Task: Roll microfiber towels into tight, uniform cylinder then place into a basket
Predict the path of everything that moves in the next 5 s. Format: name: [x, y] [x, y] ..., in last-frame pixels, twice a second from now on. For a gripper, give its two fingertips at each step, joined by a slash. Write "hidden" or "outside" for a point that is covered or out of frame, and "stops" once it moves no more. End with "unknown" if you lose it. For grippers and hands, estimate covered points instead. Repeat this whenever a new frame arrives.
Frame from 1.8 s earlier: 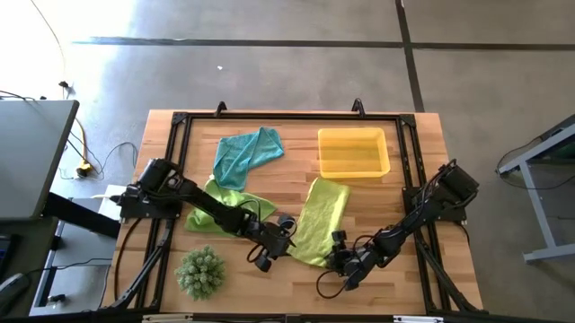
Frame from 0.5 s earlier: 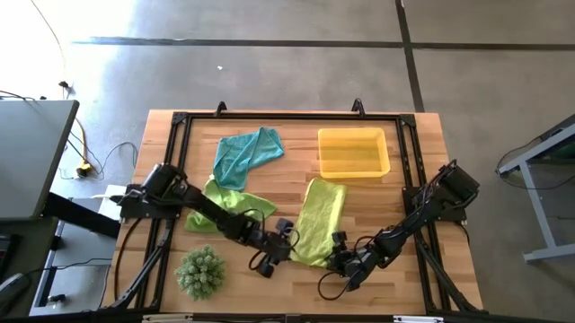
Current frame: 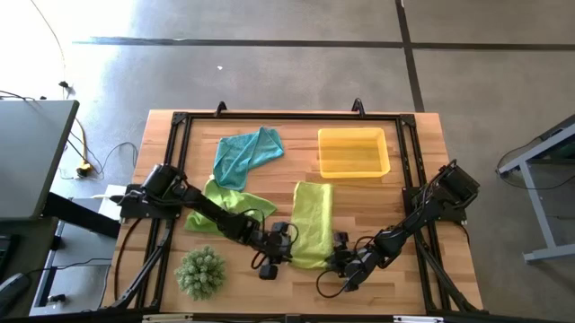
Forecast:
robot's left gripper: [290, 260]/[289, 263] [290, 264]/[290, 264] [291, 274]/[291, 275] [294, 272]/[290, 280] [293, 271]/[290, 280] [296, 262]/[294, 270] [302, 258]/[300, 267] stops
robot's right gripper: [327, 270]/[326, 263] [327, 272]/[327, 272] [329, 273]/[329, 273] [326, 273]/[326, 273] [324, 268]/[324, 268] [329, 257]/[329, 257] [330, 255]/[330, 255] [331, 257]/[331, 257] [333, 263]/[332, 255] stops

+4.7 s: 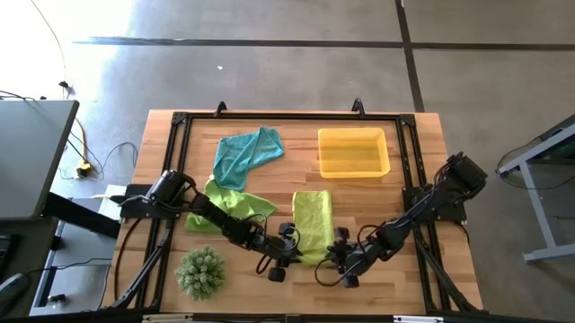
robot's left gripper: [300, 257]/[299, 263] [300, 257]/[299, 263] [299, 260]/[298, 266] [299, 265]/[296, 272] [302, 264]/[299, 272] [301, 253]/[299, 263] [297, 249]/[296, 256] [295, 271]/[295, 272] [297, 253]/[297, 254] stops
robot's right gripper: [326, 267]/[325, 258] [332, 265]/[330, 254] [332, 262]/[331, 254] [334, 263]/[334, 263] [332, 264]/[332, 264] [327, 254]/[327, 254] [326, 253]/[326, 253] [324, 258]/[324, 258] [330, 254]/[330, 254] [336, 267]/[336, 261] [325, 269]/[323, 261]

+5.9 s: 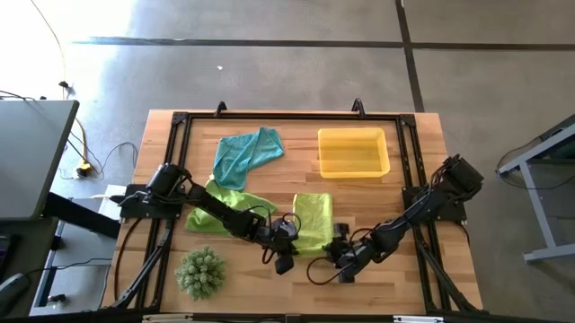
robot's left gripper: [295, 254]/[296, 254] [298, 255]/[298, 255] [297, 251]/[296, 258] [297, 254]/[295, 261] [302, 255]/[299, 264] [304, 249]/[301, 259] [304, 243]/[302, 254] [295, 266]/[295, 267] [294, 261]/[294, 262] stops
robot's right gripper: [326, 259]/[325, 251] [330, 255]/[330, 248] [332, 251]/[333, 249] [336, 256]/[336, 256] [334, 255]/[334, 255] [332, 254]/[332, 254] [330, 255]/[330, 255] [326, 257]/[326, 257] [325, 254]/[326, 251] [327, 265]/[324, 258] [325, 264]/[323, 256]

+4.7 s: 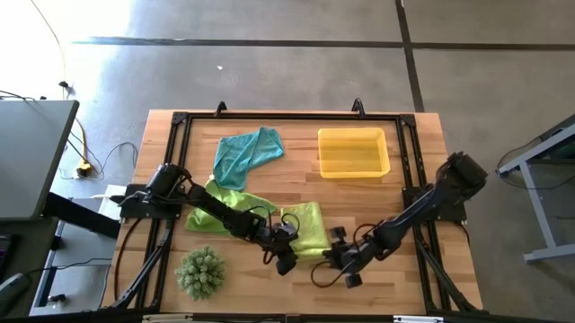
yellow-green microfiber towel: [305, 231] [305, 231] [305, 231] [305, 231] [307, 228] [311, 224] [312, 221] [310, 225] [304, 237] stops
robot's left gripper: [293, 257]/[294, 258] [293, 257]/[294, 258] [294, 257]/[295, 258] [295, 256]/[295, 260] [291, 248]/[291, 255] [292, 247]/[291, 255] [298, 239]/[297, 248] [299, 240]/[299, 250] [295, 263]/[295, 263] [293, 260]/[293, 260] [294, 257]/[294, 258]
robot's right gripper: [327, 267]/[325, 259] [324, 263]/[322, 256] [321, 255]/[320, 248] [323, 252]/[322, 245] [324, 249]/[324, 248] [322, 244]/[322, 244] [324, 241]/[324, 241] [322, 241]/[322, 241] [322, 243]/[322, 240] [330, 258]/[328, 250] [327, 261]/[325, 255]

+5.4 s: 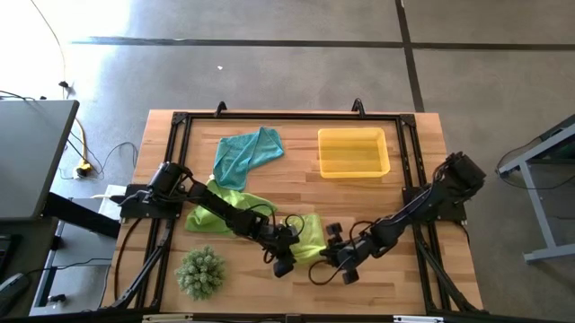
robot's left gripper: [294, 257]/[294, 257] [295, 256]/[295, 257] [295, 257]/[295, 258] [285, 245]/[286, 248] [281, 250]/[280, 254] [289, 253]/[287, 262] [291, 245]/[289, 255] [287, 255]/[287, 259] [284, 262]/[284, 264] [287, 255]/[288, 256] [287, 255]/[288, 256]
robot's right gripper: [324, 262]/[321, 253] [323, 262]/[320, 251] [322, 256]/[321, 249] [323, 253]/[323, 253] [319, 255]/[319, 255] [318, 253]/[318, 253] [317, 253]/[317, 253] [318, 256]/[318, 254] [324, 263]/[321, 259] [320, 270]/[317, 265] [318, 262]/[316, 256]

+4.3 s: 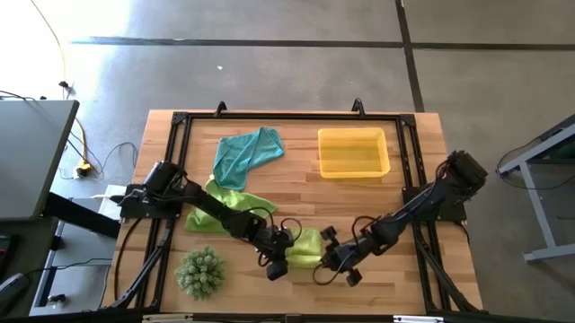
robot's left gripper: [286, 258]/[286, 259] [287, 255]/[288, 256] [288, 255]/[288, 256] [288, 255]/[289, 256] [287, 249]/[287, 254] [284, 249]/[283, 256] [282, 240]/[281, 250] [291, 248]/[288, 259] [290, 244]/[288, 254] [281, 263]/[281, 265] [285, 260]/[285, 261]
robot's right gripper: [322, 267]/[320, 262] [318, 263]/[316, 258] [318, 258]/[315, 249] [319, 253]/[317, 245] [321, 249]/[321, 247] [322, 251]/[322, 250] [321, 254]/[321, 254] [320, 254]/[320, 254] [319, 254]/[319, 253] [320, 259]/[319, 254] [323, 267]/[320, 261]

